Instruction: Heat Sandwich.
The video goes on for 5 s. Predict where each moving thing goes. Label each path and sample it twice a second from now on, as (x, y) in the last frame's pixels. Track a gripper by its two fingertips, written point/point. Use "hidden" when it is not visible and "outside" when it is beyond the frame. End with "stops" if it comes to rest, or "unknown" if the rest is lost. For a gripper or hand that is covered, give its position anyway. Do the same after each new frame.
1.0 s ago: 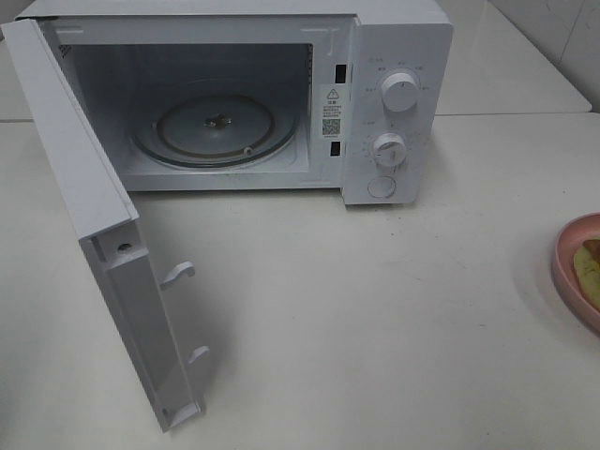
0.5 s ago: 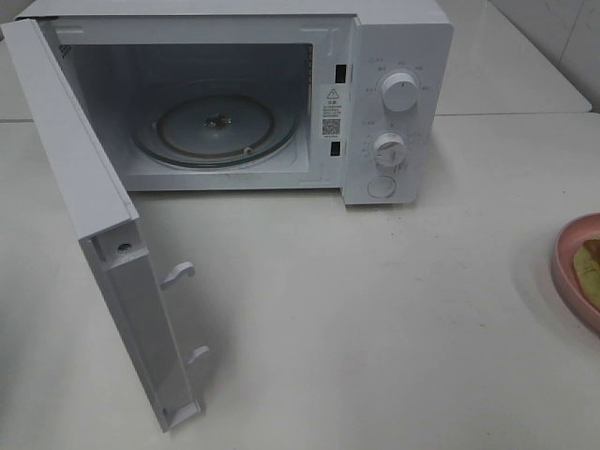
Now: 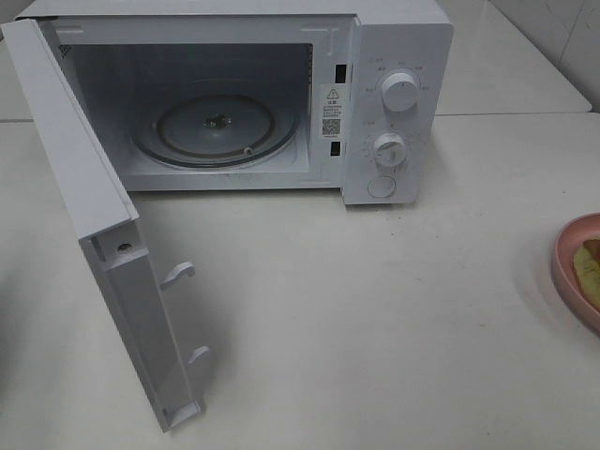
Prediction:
white microwave door: (97, 216) (97, 216) (97, 216) (117, 205) (165, 171) (184, 147) (189, 135) (194, 122) stops
black robot gripper: outside outside (17, 199)/(6, 146) (65, 189)/(47, 140) (148, 169)/(122, 123) (217, 146)/(185, 104) (268, 125)/(233, 87) (319, 104)/(281, 70) (343, 102)/(305, 67) (345, 104)/(308, 69) (333, 98)/(296, 73)

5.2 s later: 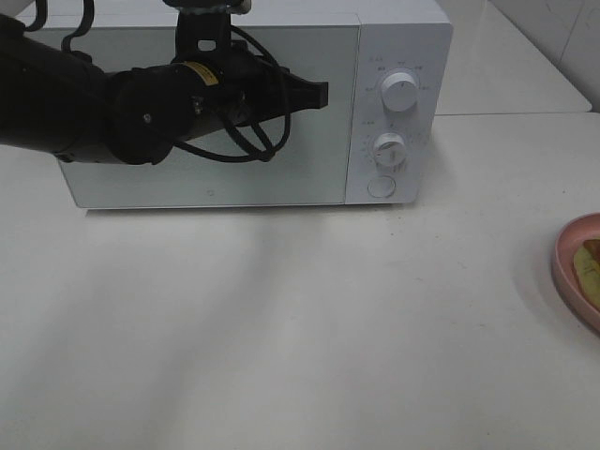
black robot gripper: (326, 94)/(289, 75) (351, 146)/(313, 127) (333, 224)/(310, 212) (286, 318)/(274, 308) (180, 290)/(172, 281) (100, 225)/(93, 218) outside outside outside outside outside

